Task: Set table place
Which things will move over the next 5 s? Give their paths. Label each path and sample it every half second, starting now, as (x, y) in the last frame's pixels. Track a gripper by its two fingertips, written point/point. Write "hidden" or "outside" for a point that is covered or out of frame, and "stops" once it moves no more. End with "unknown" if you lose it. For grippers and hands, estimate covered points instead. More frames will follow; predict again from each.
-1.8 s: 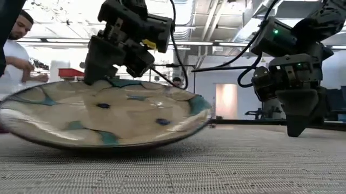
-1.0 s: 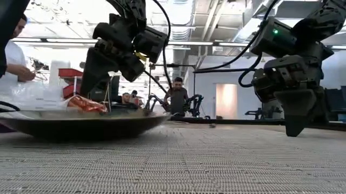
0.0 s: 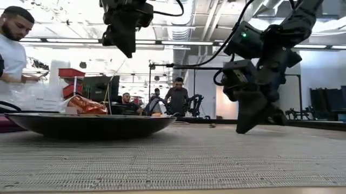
beige and teal ceramic plate: (91, 125) (135, 125) (146, 126) stops
gray woven placemat: (172, 158) (171, 151) stops
left gripper: (130, 58)/(124, 53) (97, 67)/(95, 62) (29, 95)/(31, 90) (3, 113)/(3, 109) (4, 117)/(8, 115) (1, 121)/(2, 118) (0, 115)/(0, 110) (0, 110)/(0, 104) (0, 119)/(2, 115) (0, 128)/(4, 125) (0, 114)/(0, 110)
right gripper: (238, 134)/(243, 133) (251, 132)/(255, 131) (255, 116)/(259, 114) (265, 118)/(269, 116) stops

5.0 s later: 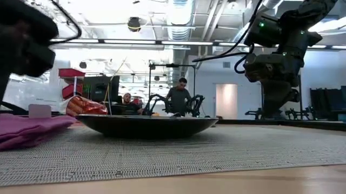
gray woven placemat: (171, 150) (171, 150) (171, 150) (173, 149) (179, 147) stops
purple cloth napkin: (29, 130) (29, 130) (29, 130) (29, 130) (28, 130) (28, 130) (28, 130) (28, 130) (32, 130) (36, 130) (39, 129)
left gripper: (0, 114)/(0, 110) (63, 90)/(56, 85) (98, 113)/(94, 110) (102, 126)/(99, 125) (118, 124)/(115, 122) (131, 112)/(126, 109) (99, 72)/(96, 67) (0, 92)/(0, 87) (2, 108)/(0, 106) (10, 121)/(6, 120) (35, 115)/(30, 113)
right gripper: (265, 119)/(269, 117) (265, 119)/(269, 117) (290, 126)/(295, 125) (311, 136)/(317, 136) (326, 138)/(332, 138) (336, 140)/(343, 140) (308, 120)/(325, 119) (277, 103)/(320, 117) (279, 104)/(321, 118) stops

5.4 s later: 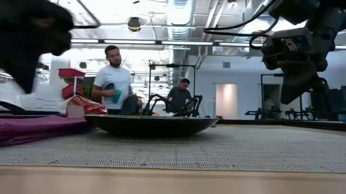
left gripper: (29, 94)/(25, 91) outside outside outside outside outside (11, 113)/(11, 111) (67, 83)/(65, 82) (122, 52)/(120, 53) (138, 44)/(134, 50) (139, 45)/(135, 53)
right gripper: (284, 105)/(323, 119) (285, 104)/(323, 119) (287, 104)/(323, 119) (287, 104)/(323, 119) (287, 105)/(323, 119) (287, 105)/(323, 119) (280, 101)/(315, 113) (247, 82)/(272, 86) (214, 63)/(230, 59) (189, 74)/(199, 71) (185, 94)/(194, 92)

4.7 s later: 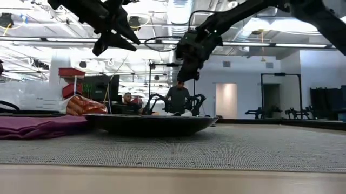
silver table knife: (211, 126) (211, 126) (211, 126) (211, 126) (221, 126) (238, 127) (255, 128) (263, 128) (272, 129) (278, 130) (279, 130)
left gripper: (140, 44)/(136, 51) (139, 45)/(134, 55) (138, 46)/(132, 56) (138, 47)/(132, 57) (137, 48)/(131, 58) (136, 49)/(130, 59) (136, 50)/(130, 60) (135, 51)/(129, 60) (134, 52)/(128, 61) stops
right gripper: (179, 81)/(188, 80) (189, 102)/(197, 100) (203, 111)/(207, 109) (212, 120)/(215, 119) (224, 121)/(228, 120) (238, 116)/(241, 115) (252, 112)/(255, 110) (260, 112)/(263, 110) (268, 112)/(272, 111) (278, 115)/(281, 114) (291, 130)/(296, 130)

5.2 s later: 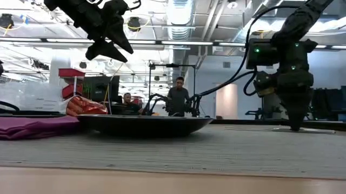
beige and teal ceramic plate: (145, 125) (138, 125) (138, 125) (136, 125) (133, 125) stops
silver table knife: (282, 130) (288, 132) (288, 132) (290, 133) (292, 133) (289, 137) (287, 140) stops
left gripper: (133, 53)/(127, 62) (134, 53)/(128, 62) (134, 53)/(128, 62) (134, 53)/(128, 62) (134, 53)/(128, 62) (134, 53)/(128, 61) (135, 52)/(129, 61) (134, 53)/(127, 61) (132, 54)/(126, 62) (130, 56)/(124, 64) (103, 102)/(97, 102)
right gripper: (293, 131)/(297, 131) (297, 126)/(302, 126) (292, 127)/(298, 127) (298, 127)/(304, 127) (304, 128)/(310, 127) (262, 108)/(267, 107) (222, 89)/(226, 88) (196, 89)/(200, 88) (176, 94)/(180, 93) (175, 94)/(178, 93) (182, 75)/(187, 74)

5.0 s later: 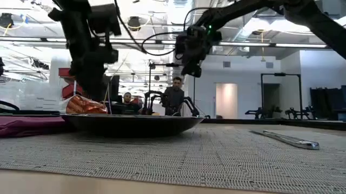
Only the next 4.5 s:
left gripper: (103, 102)/(97, 102) (136, 89)/(130, 94) (154, 88)/(150, 91) (161, 100)/(158, 101) (156, 114)/(152, 115) (153, 122)/(149, 122) (166, 122)/(161, 122) (178, 122)/(174, 122) (179, 112)/(174, 112) (167, 60)/(162, 61)
right gripper: (182, 75)/(187, 74) (207, 70)/(213, 69) (230, 77)/(235, 75) (240, 83)/(244, 81) (241, 83)/(245, 81) (241, 83)/(246, 81) (241, 83)/(246, 81) (242, 83)/(246, 81) (227, 84)/(231, 82) (214, 102)/(218, 101)

